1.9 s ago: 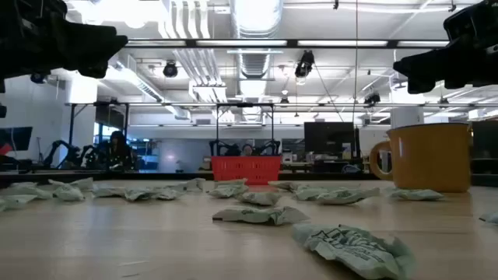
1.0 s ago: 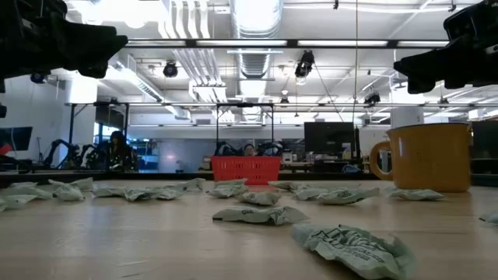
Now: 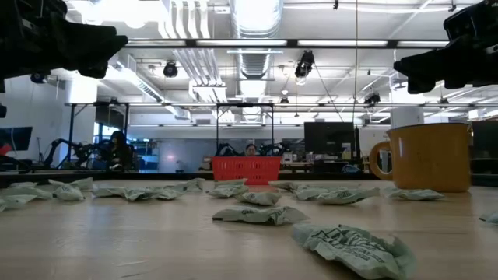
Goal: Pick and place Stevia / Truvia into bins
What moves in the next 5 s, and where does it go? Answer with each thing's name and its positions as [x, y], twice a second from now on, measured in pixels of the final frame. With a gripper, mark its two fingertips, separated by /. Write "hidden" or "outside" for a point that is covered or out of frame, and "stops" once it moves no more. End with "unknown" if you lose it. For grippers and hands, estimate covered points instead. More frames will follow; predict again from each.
robot's left gripper: [130, 50]/[121, 44] [130, 50]/[121, 44] [130, 50]/[121, 44] [130, 50]/[121, 44] [127, 28]/[119, 22] [118, 1]/outside [130, 23]/[119, 11] [128, 38]/[111, 25] [167, 40]/[155, 33] [205, 109]/[204, 109] [191, 152]/[191, 155]
robot's right gripper: [400, 64]/[395, 67] [400, 64]/[395, 67] [400, 64]/[395, 67] [400, 64]/[395, 67] [400, 64]/[395, 66] [400, 53]/[395, 57] [400, 37]/[396, 39] [407, 27]/[401, 32] [429, 0]/[420, 5] outside [394, 16]/[387, 21]

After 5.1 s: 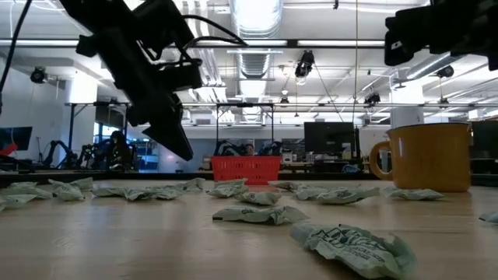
pale green sweetener packet: [189, 185] [189, 185] [190, 185] [196, 166] [221, 132] [231, 129] [233, 139] hidden hidden hidden hidden
pale green sweetener packet: [286, 185] [286, 185] [286, 185] [286, 185] [286, 185] [286, 185] [286, 185] [288, 185] [289, 185] [280, 175] [272, 165]
robot's left gripper: [191, 155]/[191, 159] [193, 178]/[193, 182] [190, 183]/[190, 183] [196, 166]/[196, 166] [225, 129]/[225, 129] [231, 127]/[231, 127] [230, 141]/[230, 141] [230, 135]/[233, 140] [216, 88]/[218, 89] [211, 55]/[210, 53] [190, 84]/[188, 81]
robot's right gripper: [392, 18]/[385, 22] [389, 17]/[382, 22] [389, 18]/[382, 22] [382, 43]/[375, 47] [330, 79]/[325, 82] [280, 143]/[278, 143] [281, 157]/[280, 156] [284, 173]/[283, 170] [288, 184]/[287, 179] [292, 189]/[292, 189] [268, 156]/[268, 156]

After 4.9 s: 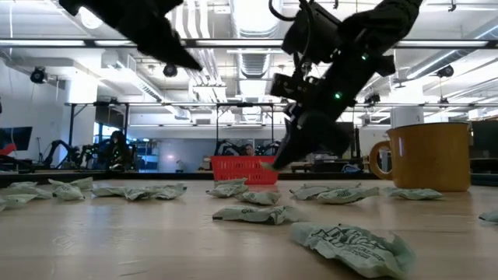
pale green sweetener packet: [273, 166] [269, 158] [264, 150] hidden hidden hidden hidden hidden hidden hidden hidden
pale green sweetener packet: [230, 184] [230, 184] [230, 184] [230, 184] [230, 184] [230, 183] [231, 173] [232, 136] [236, 145] [239, 151] hidden
robot's left gripper: [199, 71]/[197, 69] [166, 119]/[162, 118] [166, 118]/[163, 117] [185, 129]/[182, 129] [226, 153]/[225, 160] [225, 179]/[226, 186] [223, 183]/[223, 183] [227, 128]/[227, 128] [220, 141]/[220, 141] [224, 130]/[227, 136] [217, 122]/[221, 128]
robot's right gripper: [274, 166]/[274, 166] [259, 134]/[259, 134] [261, 139]/[261, 139] [267, 132]/[267, 130] [306, 102]/[300, 102] [334, 76]/[327, 77] [331, 76]/[325, 77] [342, 99]/[337, 99] [342, 130]/[337, 131] [331, 184]/[325, 181] [337, 181]/[333, 179]

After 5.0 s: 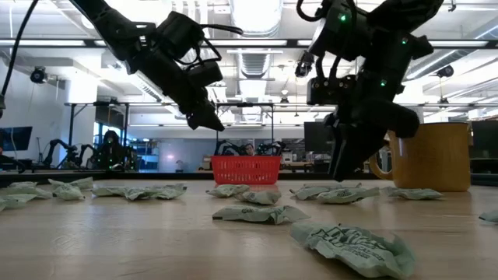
pale green sweetener packet: [342, 188] [342, 188] [338, 187] [320, 154] [274, 117] hidden hidden hidden hidden hidden hidden
pale green sweetener packet: [167, 188] [167, 188] [167, 188] [167, 188] [167, 188] [167, 188] [165, 188] [160, 188] [156, 188] stops
robot's left gripper: [217, 122]/[221, 128] [216, 124]/[219, 130] [214, 126]/[217, 132] [211, 131]/[214, 137] [208, 139]/[207, 146] [201, 143]/[201, 150] [185, 158]/[185, 162] [177, 179]/[176, 180] [175, 188]/[173, 187] [168, 192]/[166, 192] [181, 180]/[180, 180]
robot's right gripper: [337, 181]/[333, 179] [340, 193]/[336, 190] [335, 188]/[335, 188] [319, 157]/[319, 157] [264, 106]/[264, 106] [267, 130]/[267, 129] [265, 127]/[268, 125] [290, 108]/[289, 107] [317, 104]/[314, 104] stops

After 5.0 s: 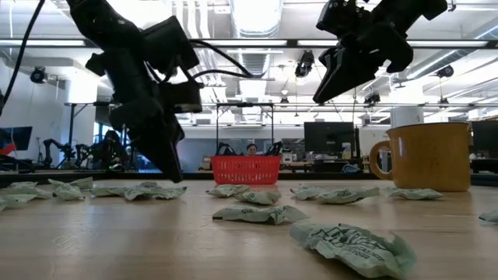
pale green sweetener packet: [154, 187] [149, 187] [145, 186] [154, 179] [185, 163] [216, 147] hidden hidden hidden hidden hidden
robot's left gripper: [181, 180]/[180, 180] [154, 183]/[152, 182] [146, 189]/[144, 189] [158, 178]/[158, 178] [221, 118]/[222, 119] [221, 126]/[221, 126] [229, 135]/[231, 138] [227, 129]/[228, 133] [221, 112]/[221, 115] [217, 110]/[217, 113] [215, 112]/[216, 115]
robot's right gripper: [318, 102]/[316, 102] [320, 105]/[318, 105] [321, 106]/[318, 106] [321, 106]/[318, 106] [318, 104]/[315, 104] [314, 101]/[312, 101] [312, 100]/[310, 100] [319, 134]/[315, 134] [306, 182]/[299, 179] [319, 194]/[307, 189] [317, 194]/[312, 191]

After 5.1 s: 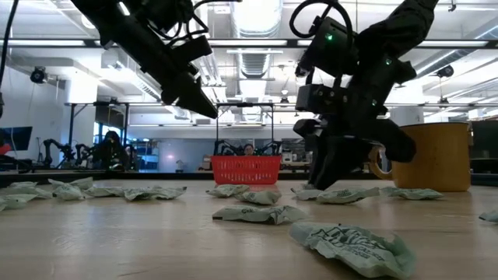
pale green sweetener packet: [316, 187] [297, 168] [278, 148] [262, 132] hidden hidden hidden hidden hidden hidden hidden
pale green sweetener packet: [167, 193] [167, 193] [167, 193] [167, 193] [167, 193] [167, 193] [167, 193] [166, 193] [172, 185] [210, 145] [240, 114]
robot's left gripper: [215, 113]/[215, 115] [208, 118]/[209, 120] [204, 122]/[204, 124] [204, 122]/[204, 124] [189, 140]/[188, 140] [180, 176]/[176, 176] [183, 177]/[177, 175] [176, 198]/[170, 197] [176, 194]/[175, 194] [220, 145]/[220, 145] [238, 113]/[238, 113]
robot's right gripper: [314, 192]/[311, 191] [279, 155]/[279, 155] [262, 131]/[262, 131] [261, 135]/[263, 135] [274, 144]/[274, 142] [308, 146]/[302, 148] [325, 145]/[318, 147] [334, 147]/[328, 149] stops

